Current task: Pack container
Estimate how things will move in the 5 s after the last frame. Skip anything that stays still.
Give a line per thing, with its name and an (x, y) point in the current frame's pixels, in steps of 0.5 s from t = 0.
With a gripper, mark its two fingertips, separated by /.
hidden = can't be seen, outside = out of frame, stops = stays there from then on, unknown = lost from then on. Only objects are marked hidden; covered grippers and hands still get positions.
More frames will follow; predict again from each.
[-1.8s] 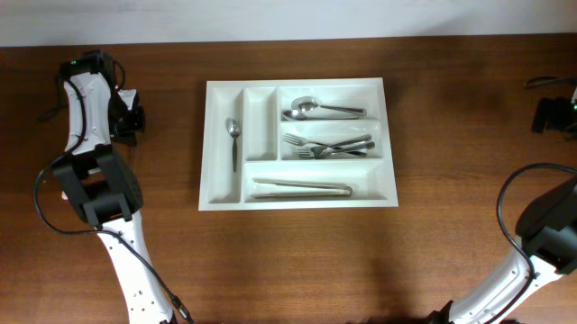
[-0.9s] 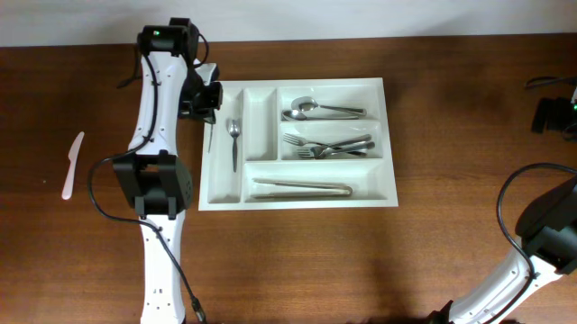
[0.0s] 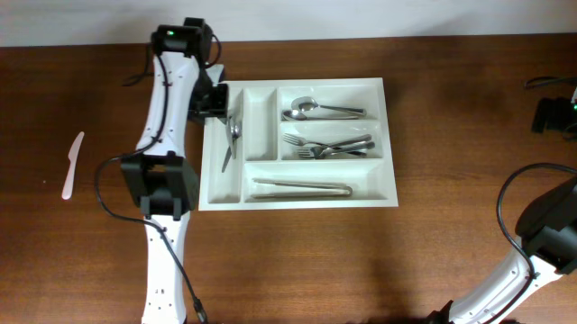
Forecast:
robot's left gripper: (207, 123)/(226, 122) (94, 123)/(132, 116) (71, 159)/(118, 154) (46, 171)/(91, 163) (58, 171)/(101, 164) (51, 178)/(93, 170) (51, 173)/(93, 164) (57, 178)/(97, 169) stops

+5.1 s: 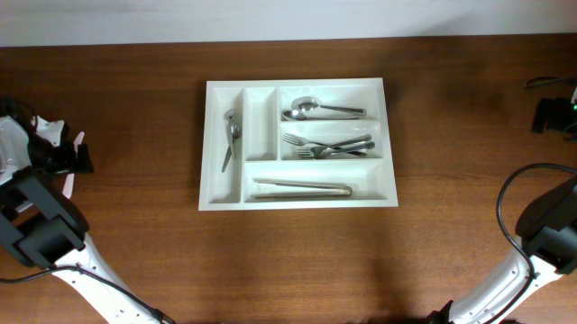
pale pink plastic knife: (72, 166) (72, 166) (72, 166) (72, 166) (72, 166) (72, 166) (75, 163) (83, 157) (142, 102) (223, 108) (246, 107)
robot's left gripper: (54, 180)/(94, 171) (52, 182)/(92, 173) (50, 181)/(91, 172) (50, 180)/(91, 171) (50, 180)/(91, 172) (53, 181)/(92, 173) (71, 175)/(74, 175) (85, 165)/(88, 165) (144, 111)/(148, 111) (224, 118)/(228, 118) (256, 120)/(259, 119)

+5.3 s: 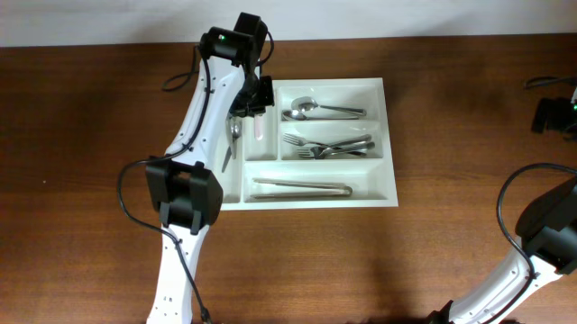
pale pink plastic knife: (260, 106) (260, 121) (261, 128) stops
robot's left gripper: (257, 115)/(261, 114) (257, 130)/(260, 129) (251, 130)/(271, 128) (215, 79)/(243, 76) (136, 45)/(176, 43) (112, 100)/(168, 97) (159, 149)/(216, 155) (171, 198)/(223, 202) (190, 173)/(237, 183) (167, 196)/(214, 201) (149, 208)/(197, 207)

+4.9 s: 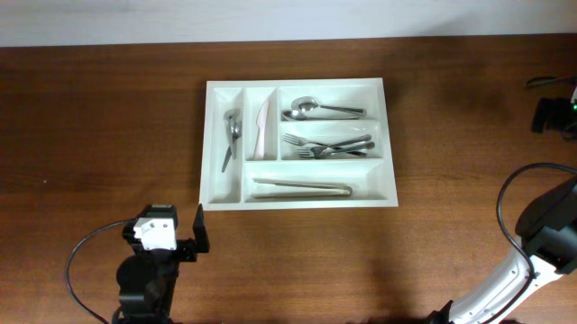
robot's right gripper: (535, 129)/outside (535, 129)/outside (535, 129)/outside (535, 129)/outside (535, 128)/outside outside (498, 124)/(562, 124) (448, 166)/(517, 155) (415, 186)/(475, 168) (415, 189)/(473, 176) (416, 189)/(470, 183)

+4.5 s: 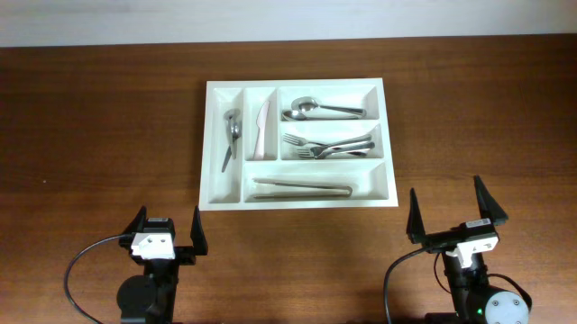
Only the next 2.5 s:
robot's right gripper: (415, 189)/(473, 176) (416, 189)/(470, 183) (405, 200)/(453, 195) stops

